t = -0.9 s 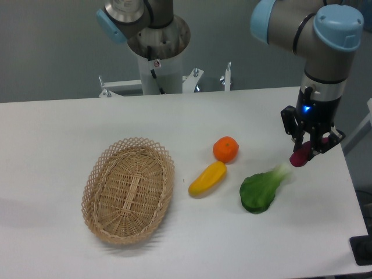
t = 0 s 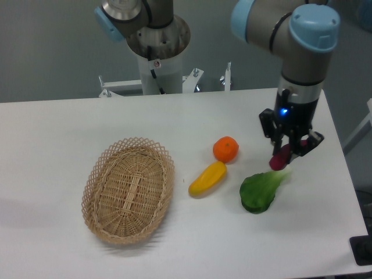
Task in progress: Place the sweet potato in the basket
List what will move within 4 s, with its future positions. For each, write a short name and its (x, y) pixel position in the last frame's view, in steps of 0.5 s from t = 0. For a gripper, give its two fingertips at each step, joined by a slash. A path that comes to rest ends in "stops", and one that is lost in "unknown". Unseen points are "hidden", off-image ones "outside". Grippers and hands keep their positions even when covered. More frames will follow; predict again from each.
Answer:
purple sweet potato: (288, 154) (232, 165) (182, 173) (157, 175) (138, 179) (134, 185) stops
gripper: (289, 152)/(278, 147) (234, 167)/(224, 162) (173, 172)/(164, 167) (152, 176)/(144, 171) (132, 181)/(126, 175) (129, 185)/(120, 175) (146, 196)/(124, 178) (203, 202)/(170, 190) (266, 169)/(231, 155)

